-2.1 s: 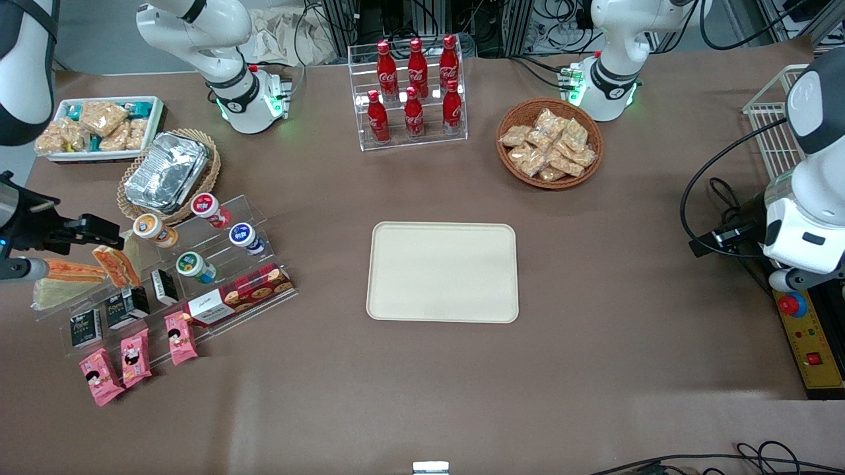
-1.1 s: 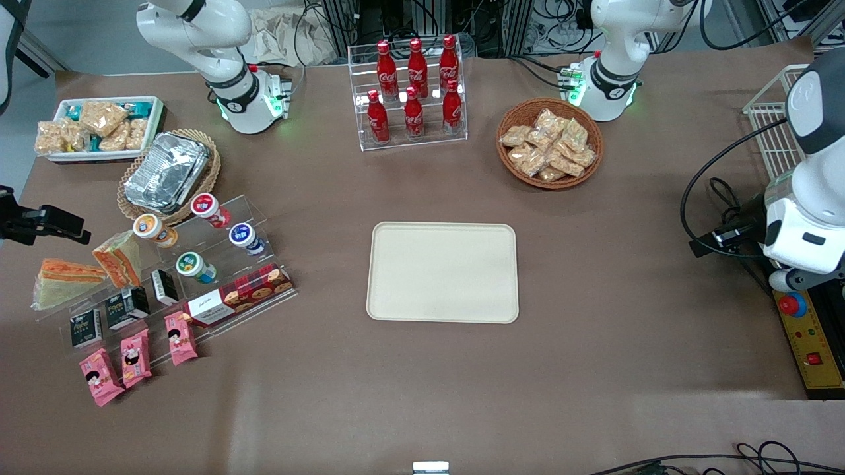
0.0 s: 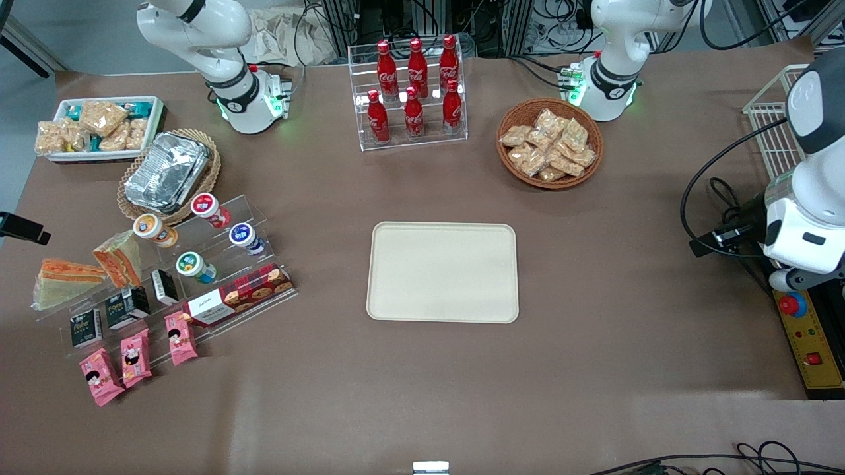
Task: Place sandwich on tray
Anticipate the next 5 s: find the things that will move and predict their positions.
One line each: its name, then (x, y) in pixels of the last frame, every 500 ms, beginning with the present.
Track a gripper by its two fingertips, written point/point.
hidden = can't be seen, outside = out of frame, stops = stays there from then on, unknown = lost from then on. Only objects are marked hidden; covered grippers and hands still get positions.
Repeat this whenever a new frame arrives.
wrapped triangular sandwich: (63, 281) (63, 281) (63, 281) (63, 281) (63, 281) (63, 281) (63, 281) (63, 282) (60, 287) (62, 292) (97, 285)
gripper: outside/(47, 240) outside/(30, 261) outside/(21, 265) (21, 252)/(36, 282) (38, 260)/(52, 290) (50, 258)/(63, 288) (49, 260)/(61, 290) (57, 265)/(65, 285) (53, 278)/(59, 288) (50, 286)/(56, 289) (60, 276)/(68, 276)

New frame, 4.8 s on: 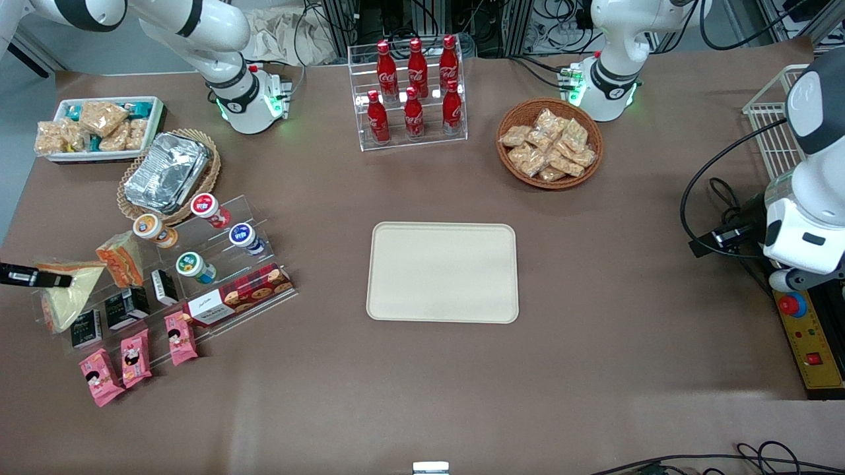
wrapped triangular sandwich: (67, 292) (134, 277) (214, 270) (318, 282) (381, 292) (407, 298) (422, 297) stops
gripper: (63, 280)/(70, 281) (87, 267)/(96, 265) (198, 248)/(208, 244) (300, 269)/(308, 263) (359, 269)/(365, 262) (400, 285)/(404, 279) (415, 292)/(417, 285) (418, 300)/(423, 282) (395, 317)/(410, 284) (294, 307)/(325, 272) (207, 304)/(248, 272)

